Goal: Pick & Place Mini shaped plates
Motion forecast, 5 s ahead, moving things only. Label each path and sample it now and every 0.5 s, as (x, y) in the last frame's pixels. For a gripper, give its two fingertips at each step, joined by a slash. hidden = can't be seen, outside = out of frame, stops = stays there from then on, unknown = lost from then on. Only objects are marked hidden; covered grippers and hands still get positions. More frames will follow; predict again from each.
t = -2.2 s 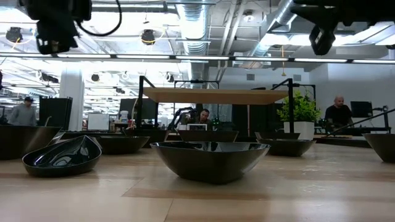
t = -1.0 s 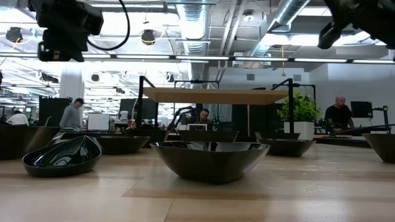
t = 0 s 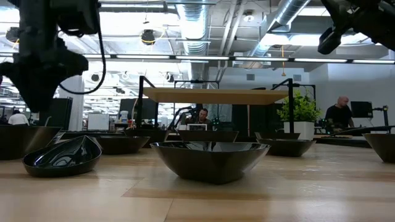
small black mini plate: hidden hidden hidden hidden hidden hidden hidden hidden (101, 89) (143, 53) (190, 23)
robot's left gripper: (35, 114)/(43, 113) (31, 130)/(39, 130) (40, 137)/(48, 136) (47, 136)/(53, 135) (48, 140)/(54, 139) (48, 140)/(54, 139) (49, 139)/(53, 139) (53, 139)/(53, 139) (92, 104)/(92, 103) (142, 65)/(142, 65) (192, 25)/(192, 25)

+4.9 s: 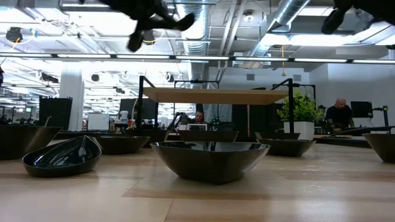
small black mini plate: (185, 22) (211, 25) (212, 30) (210, 33) (210, 31) (211, 30) (212, 29) (212, 28) (213, 28) (213, 28) (219, 28)
robot's left gripper: (185, 28)/(185, 27) (210, 28)/(210, 28) (207, 30)/(207, 30) (204, 32)/(204, 32) (205, 29)/(205, 29) (206, 27)/(206, 27) (206, 27)/(206, 26) (207, 25)/(207, 25) (207, 25)/(207, 25) (207, 24)/(207, 24) (207, 25)/(209, 22)
robot's right gripper: outside outside outside/(235, 3) (223, 6)/(225, 9) (217, 15)/(222, 20) (216, 18)/(220, 24) (212, 15)/(217, 21) (211, 21)/(215, 26) stops

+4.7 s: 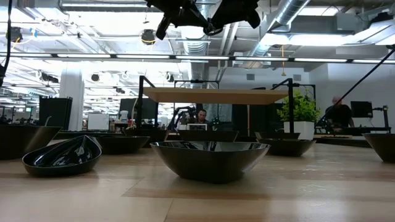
small black mini plate: (214, 28) (223, 28) (232, 29) (225, 50) (208, 84) (198, 113) hidden hidden hidden hidden hidden
robot's left gripper: (208, 24)/(208, 24) (206, 26)/(210, 20) (181, 20)/(186, 13) (151, 38)/(155, 30) (138, 54)/(142, 46) (127, 49)/(131, 41) (128, 49)/(132, 41) (133, 35)/(134, 25) (124, 23)/(127, 6) outside (44, 66)/(72, 51)
robot's right gripper: (212, 22)/(214, 24) (213, 22)/(215, 25) (224, 31)/(225, 33) (215, 50)/(215, 52) (201, 91)/(200, 93) (194, 109)/(194, 110) (187, 110)/(186, 113) (185, 75)/(182, 83) (229, 76)/(226, 82) (260, 49)/(253, 57) (298, 20)/(287, 31)

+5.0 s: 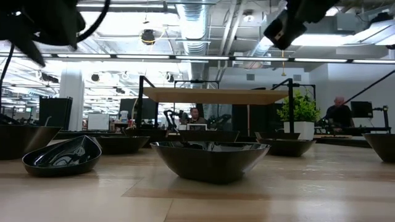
black teardrop mini plate: (63, 158) (63, 158) (63, 158) (63, 158) (63, 158) (84, 152) (87, 155) (137, 100) (186, 45) (205, 32) (206, 32)
robot's left gripper: (44, 66)/(72, 51) (51, 106)/(78, 96) (44, 125)/(69, 116) (47, 143)/(73, 136) (44, 154)/(70, 148) (41, 160)/(67, 154) (71, 152)/(73, 152) (87, 109)/(88, 109) (180, 35)/(181, 34) (198, 31)/(198, 31) (198, 32)/(198, 31)
robot's right gripper: (298, 20)/(287, 31) (302, 13)/(290, 24) (299, 14)/(287, 25) (297, 12)/(285, 23) (297, 12)/(285, 23) (296, 11)/(284, 22) (295, 10)/(283, 22) (296, 11)/(284, 22) outside/(257, 4) (229, 10)/(229, 15) (206, 20)/(210, 21)

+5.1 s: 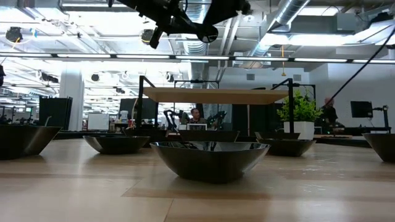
black teardrop mini plate: (206, 33) (204, 28) (204, 28) (204, 28) (204, 28) (205, 29) (218, 40) (242, 59) (254, 70) (256, 77) (257, 83)
robot's left gripper: (198, 32)/(198, 31) (196, 24)/(196, 24) (196, 26)/(196, 26) (196, 26)/(196, 25) (196, 26)/(196, 26) (195, 27)/(198, 21) (180, 15)/(185, 4) (172, 33)/(177, 23) (164, 32)/(169, 22) (163, 29)/(168, 19) (163, 28)/(168, 18)
robot's right gripper: (203, 22)/(207, 23) (201, 30)/(205, 30) (201, 26)/(205, 25) (202, 25)/(203, 25) (202, 25)/(202, 25) (203, 26)/(203, 26) (216, 42)/(216, 42) (238, 64)/(238, 64) (255, 72)/(255, 72) (255, 83)/(255, 83) (256, 85)/(256, 85)

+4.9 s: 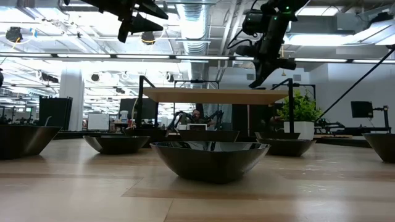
robot's left gripper: (163, 28)/(168, 18) (164, 27)/(168, 17) (164, 27)/(168, 17) (164, 26)/(168, 16) (164, 26)/(168, 16) (165, 25)/(169, 14) (178, 46)/(181, 35) (180, 53)/(183, 38) (160, 70)/(164, 58) (142, 46)/(145, 36) (123, 35)/(123, 22)
robot's right gripper: (255, 85)/(255, 85) (256, 85)/(256, 86) (257, 86)/(258, 86) (257, 86)/(258, 86) (253, 87)/(256, 87) (257, 77)/(260, 78) (280, 31)/(282, 33) (278, 21)/(277, 25) (269, 42)/(268, 46) (226, 55)/(224, 58) (194, 96)/(194, 97)

